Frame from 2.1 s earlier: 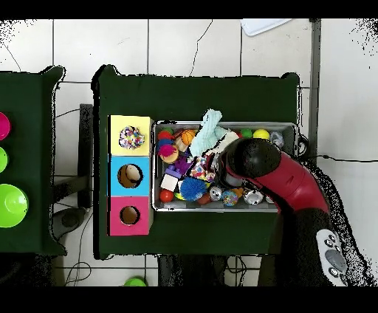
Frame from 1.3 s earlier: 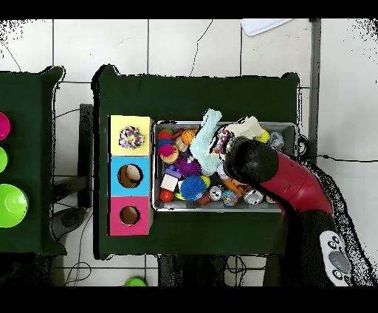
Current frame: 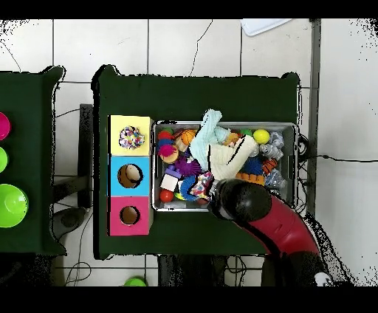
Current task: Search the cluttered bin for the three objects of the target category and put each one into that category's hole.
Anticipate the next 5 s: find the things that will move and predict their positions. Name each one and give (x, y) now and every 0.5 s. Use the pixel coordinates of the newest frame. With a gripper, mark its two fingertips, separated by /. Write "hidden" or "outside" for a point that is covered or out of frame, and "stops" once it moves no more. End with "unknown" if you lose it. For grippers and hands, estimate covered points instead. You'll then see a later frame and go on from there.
polka-dot cloth: (204, 185) (186, 193) (163, 194) (144, 195) (129, 197) (147, 192) (174, 178) (180, 168) (180, 162) (182, 156) (187, 152)
cream cloth: (230, 159) (218, 164) (203, 170) (188, 175) (175, 178) (178, 178) (186, 169) (189, 165) (189, 162) (188, 160) (186, 159)
gripper: (218, 189)/(218, 189) (199, 196)/(199, 196) (173, 199)/(173, 199) (147, 199)/(147, 199) (139, 203)/(139, 203) (155, 197)/(155, 197) (189, 182)/(189, 182) (193, 174)/(193, 174) (190, 168)/(190, 168) (194, 162)/(194, 162) (194, 155)/(204, 162)

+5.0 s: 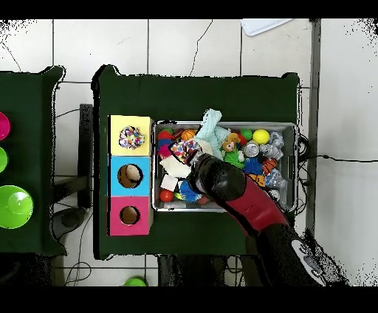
polka-dot cloth: (187, 152) (186, 149) (181, 146) (179, 142) (183, 143) (187, 144) (186, 146) (184, 145) stops
small green cup: (2, 159) (1, 174) (1, 172) (2, 169) (6, 163) (8, 159) (2, 153) (1, 150) (1, 152) (1, 159) hidden
gripper: (194, 155)/(204, 162) (196, 151)/(205, 157) (181, 149)/(191, 155) (173, 149)/(174, 150) (195, 150)/(195, 150) (199, 149)/(210, 155) (196, 155)/(207, 161) (187, 157)/(199, 163) (187, 153)/(198, 159) (192, 139)/(203, 145) (196, 130)/(206, 137)

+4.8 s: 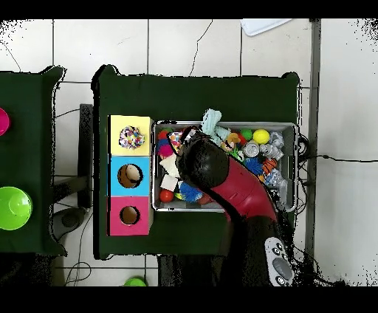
polka-dot cloth: (182, 144) (181, 144) (181, 144) (181, 146) (180, 148) (180, 151) (180, 155) (177, 159) (174, 159) (172, 154) (162, 147)
gripper: (196, 131)/(206, 138) (195, 131)/(205, 138) (187, 133)/(198, 140) (185, 136)/(195, 143) (184, 142)/(194, 149) (188, 149)/(189, 149) (188, 151)/(188, 151) (175, 164)/(175, 164) (170, 164)/(170, 164) (174, 155)/(174, 155) (164, 149)/(164, 149)

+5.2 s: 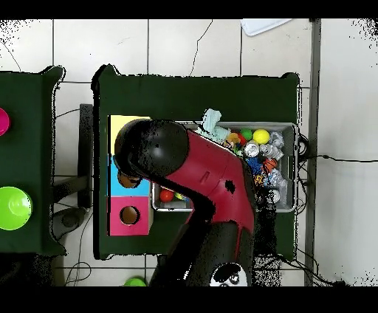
polka-dot cloth: (155, 144) (142, 137) (139, 132) (137, 127) (133, 122) (133, 118) (138, 115) (141, 117) (142, 122) (144, 126) (145, 124)
gripper: (157, 145)/(157, 145) (145, 133)/(145, 133) (144, 127)/(144, 127) (142, 120)/(142, 120) (133, 116)/(133, 116) (128, 115)/(128, 115) (135, 109)/(135, 109) (137, 112)/(137, 112) (139, 120)/(139, 120) (141, 125)/(141, 125) (142, 124)/(142, 124)

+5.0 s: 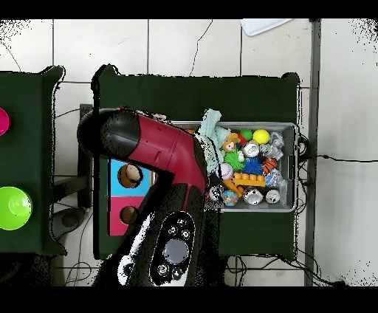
polka-dot cloth: (145, 124) (142, 122) (140, 124) (140, 128) (140, 130) (140, 132) (140, 133) (138, 134) (138, 133) stops
gripper: (142, 123)/(142, 123) (139, 122)/(139, 122) (136, 125)/(136, 125) (138, 128)/(138, 128) (139, 131)/(139, 131) (140, 133)/(140, 133) (138, 136)/(138, 136) (136, 138)/(136, 138) (133, 134)/(133, 134) (132, 132)/(132, 132) (130, 129)/(130, 129)

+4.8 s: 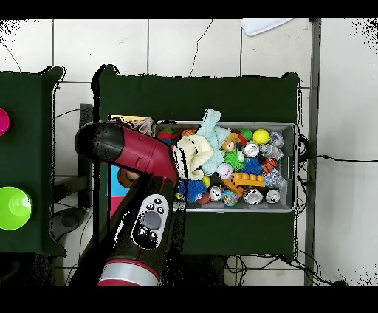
gripper: (131, 130)/(131, 130) (130, 129)/(130, 129) (130, 129)/(130, 129) (130, 129)/(130, 129) (130, 129)/(130, 129) (131, 130)/(131, 130) (131, 130)/(131, 130) (134, 131)/(134, 131) (136, 133)/(136, 133) (138, 131)/(138, 131) (139, 128)/(139, 128)

